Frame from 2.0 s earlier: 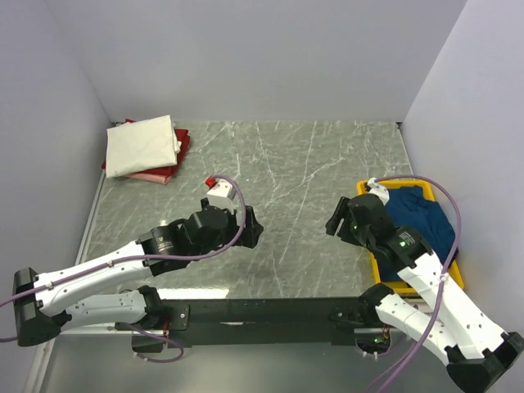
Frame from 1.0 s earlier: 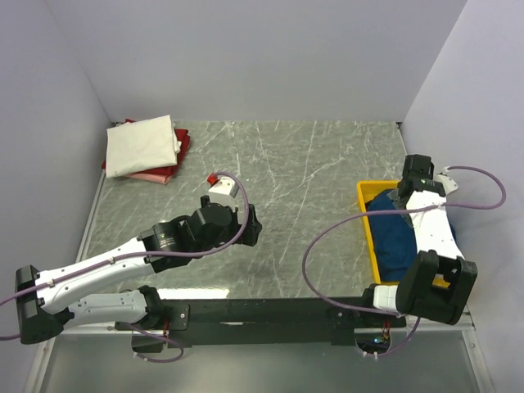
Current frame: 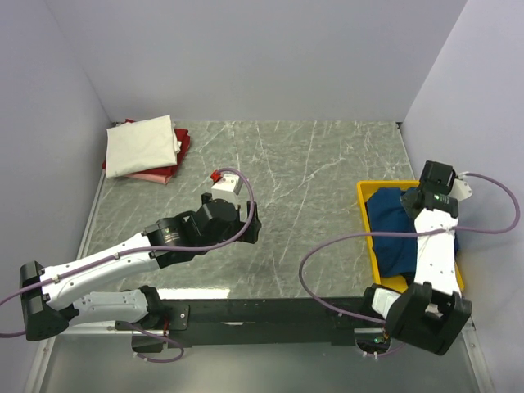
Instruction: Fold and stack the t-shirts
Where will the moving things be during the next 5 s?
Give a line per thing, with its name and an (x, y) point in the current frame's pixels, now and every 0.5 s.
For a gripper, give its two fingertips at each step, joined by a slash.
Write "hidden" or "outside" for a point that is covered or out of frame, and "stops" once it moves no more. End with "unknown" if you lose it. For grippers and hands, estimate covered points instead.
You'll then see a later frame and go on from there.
blue t-shirt: (409, 230) (396, 189) (305, 185) (273, 224) (270, 228) (267, 224) (258, 214) (250, 205) (257, 195) (259, 189) (259, 189)
robot's left gripper: (230, 217)/(260, 224) (224, 211)/(254, 216) (202, 198)/(232, 195) (195, 221)/(218, 212) (208, 229)/(228, 219) (225, 212)/(226, 212) (207, 189)/(207, 189) (181, 178)/(181, 178) (200, 154)/(200, 153) (198, 189)/(211, 183) (223, 231)/(239, 228)
robot's right gripper: (408, 207)/(408, 207) (410, 165)/(410, 165) (320, 159)/(320, 159) (310, 231)/(324, 235) (296, 257)/(309, 261) (302, 256)/(303, 256) (316, 219)/(316, 219) (343, 185)/(343, 185) (327, 173)/(327, 173) (319, 182)/(326, 186) (325, 210)/(334, 214)

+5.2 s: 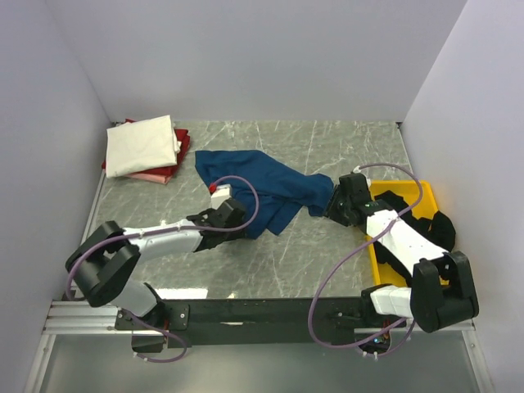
blue t-shirt: (259, 189) (259, 189) (258, 188) (258, 188) (270, 193) (277, 188) (254, 150) (248, 144) (247, 183) stops
robot's left gripper: (227, 231)/(242, 228) (237, 222)/(238, 222) (235, 212)/(235, 212) (227, 211)/(227, 211) (207, 201)/(207, 201) (180, 168)/(180, 168) (169, 96)/(169, 96) (158, 163)/(176, 152) (162, 225)/(176, 208) (154, 230)/(163, 215) (158, 220)/(163, 209)
robot's right gripper: (323, 213)/(332, 216) (314, 215)/(323, 220) (315, 210)/(324, 216) (309, 207)/(316, 212) (325, 206)/(325, 206) (343, 169)/(343, 169) (337, 105)/(337, 105) (327, 167)/(338, 172) (318, 224)/(329, 229) (291, 230)/(301, 234) (284, 233)/(294, 236)

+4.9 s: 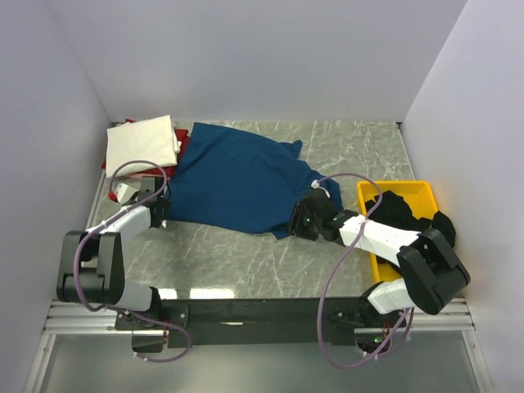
blue t-shirt: (246, 183) (246, 183) (246, 184) (246, 184) (252, 186) (252, 198) stops
robot's left gripper: (157, 219)/(162, 207) (162, 213)/(162, 212) (162, 212)/(162, 212) (155, 196)/(155, 196) (149, 183)/(149, 183) (152, 184)/(152, 184) (155, 186)/(155, 186) stops
robot's right gripper: (286, 231)/(296, 233) (282, 231)/(293, 234) (283, 231)/(283, 231) (310, 225)/(310, 225) (314, 230)/(314, 230) (251, 257)/(258, 257) (326, 241)/(333, 245) (330, 235)/(335, 238) (330, 234)/(334, 237) (339, 213)/(339, 213) (333, 219)/(336, 221)

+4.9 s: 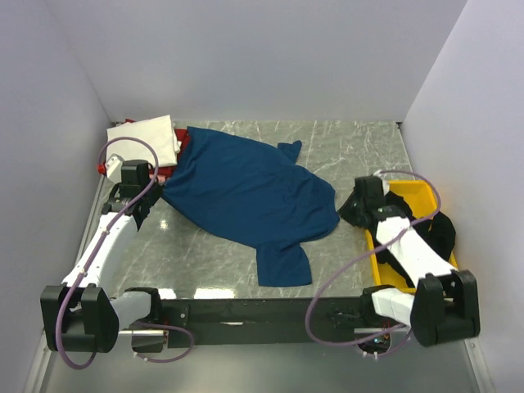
blue t-shirt: (251, 198) (251, 198) (251, 198) (252, 200) (251, 202) (251, 205) (251, 205) (251, 205) (253, 202) (269, 184) (259, 190)
robot's left gripper: (157, 188)/(157, 188) (157, 189)/(157, 189) (157, 189)/(157, 189) (157, 189)/(157, 189) (157, 189)/(157, 189) (157, 189)/(157, 189) (158, 188)/(158, 188) (158, 188)/(158, 188) (158, 188)/(158, 188) (138, 142)/(138, 142) (116, 103)/(116, 103)
robot's right gripper: (338, 213)/(340, 214) (309, 254)/(315, 257) (303, 273)/(309, 275) (304, 274)/(304, 274) (275, 288)/(275, 288) (281, 276)/(289, 279) (309, 261)/(316, 266) (307, 260)/(312, 264) (316, 252)/(316, 252) (366, 175)/(366, 175) (403, 134)/(403, 134)

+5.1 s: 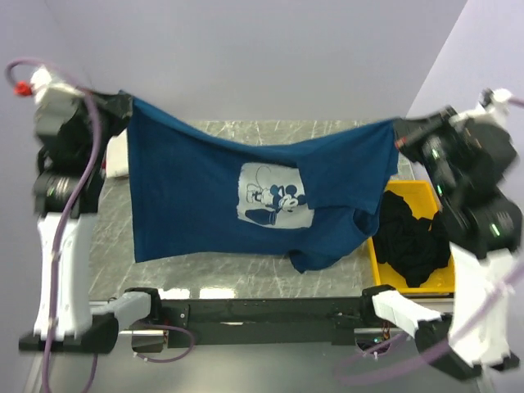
blue t-shirt: (254, 194) (267, 106) (266, 123) (262, 169) (262, 171) (262, 173) (262, 173) (263, 175) (265, 181) (266, 179) (268, 177)
robot's left gripper: (129, 95)/(129, 95) (140, 34)/(140, 34) (154, 126)/(154, 126) (169, 199)/(169, 199) (170, 195)/(170, 195) (170, 196)/(170, 196) (171, 195)/(171, 195) (167, 200)/(167, 200) (165, 205)/(165, 205) (169, 185)/(169, 185) (175, 186)/(175, 186)
robot's right gripper: (394, 118)/(394, 118) (383, 45)/(383, 45) (353, 150)/(353, 150) (345, 201)/(350, 206) (320, 225)/(328, 230) (328, 227)/(337, 233) (330, 225)/(330, 225) (337, 216)/(337, 216) (339, 223)/(339, 223) (338, 198)/(338, 199) (344, 214)/(351, 220)

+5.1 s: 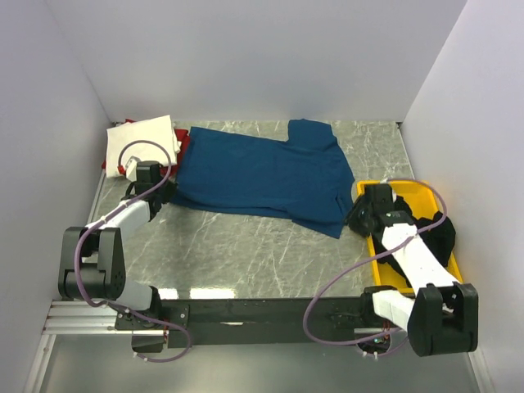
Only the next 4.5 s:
blue t-shirt: (268, 177) (268, 177) (268, 177) (267, 182) (267, 193) (267, 203) (268, 201) (267, 195) stops
robot's left gripper: (175, 186)/(175, 186) (175, 185)/(175, 185) (175, 189)/(175, 189) (164, 202)/(164, 202) (160, 219)/(160, 219) (156, 227)/(156, 227) (170, 204)/(170, 204) (176, 193)/(176, 193) stops
robot's right gripper: (343, 222)/(351, 227) (336, 230)/(344, 236) (339, 231)/(339, 231) (343, 241)/(343, 241) (342, 262)/(342, 262) (346, 272)/(346, 272) (340, 237)/(340, 237) (337, 202)/(337, 202) (347, 192)/(347, 192) (351, 191)/(351, 191)

